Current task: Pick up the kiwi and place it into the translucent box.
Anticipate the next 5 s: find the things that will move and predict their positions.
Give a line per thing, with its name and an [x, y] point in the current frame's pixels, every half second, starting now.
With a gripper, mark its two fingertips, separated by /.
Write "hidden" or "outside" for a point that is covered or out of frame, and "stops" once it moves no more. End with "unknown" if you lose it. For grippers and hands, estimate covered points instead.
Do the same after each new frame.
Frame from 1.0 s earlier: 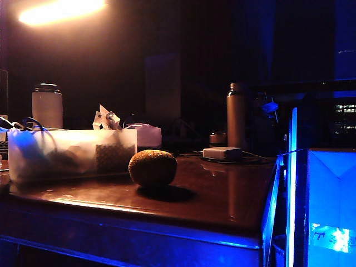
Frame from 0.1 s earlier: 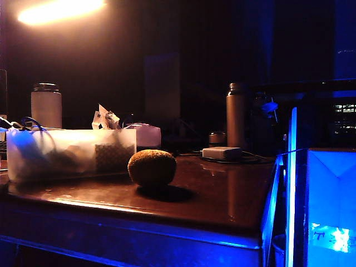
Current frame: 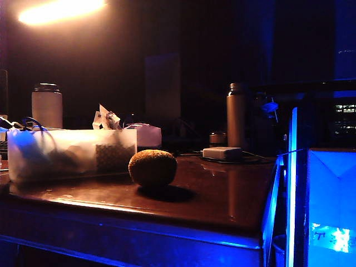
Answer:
brown kiwi: [153, 169] [153, 169] [153, 169] [153, 169] [153, 169] [153, 169] [151, 165] [130, 92] [107, 84] [92, 105] [58, 126]
robot's left gripper: outside outside [20, 16]/[20, 16] [21, 15]/[21, 15] [21, 15]/[21, 15] [21, 15]/[21, 15] [21, 15]/[21, 15] [21, 16]/[21, 16] [21, 16]/[21, 16] [21, 16]/[21, 16] [25, 12]/[25, 12]
robot's right gripper: outside outside [228, 65]/[229, 66] [160, 114]/[172, 118] [126, 140]/[157, 138] [126, 181]/[157, 173] [133, 180]/[155, 174] [114, 110]/[136, 109] [89, 85]/[111, 83] [69, 95]/[101, 91] [85, 76]/[105, 74]

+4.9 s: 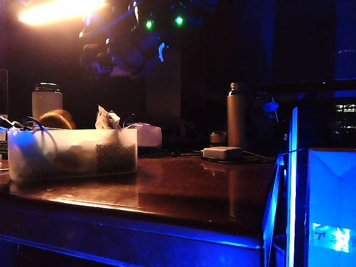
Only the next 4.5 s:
robot's left gripper: [25, 12]/[25, 12] outside outside outside outside outside outside outside stops
robot's right gripper: [84, 79]/[105, 76] [134, 42]/[135, 42] outside outside outside [313, 88]/[315, 89] [323, 142]/[325, 142] [340, 187]/[342, 186] [327, 161]/[329, 161] [330, 149]/[332, 148]

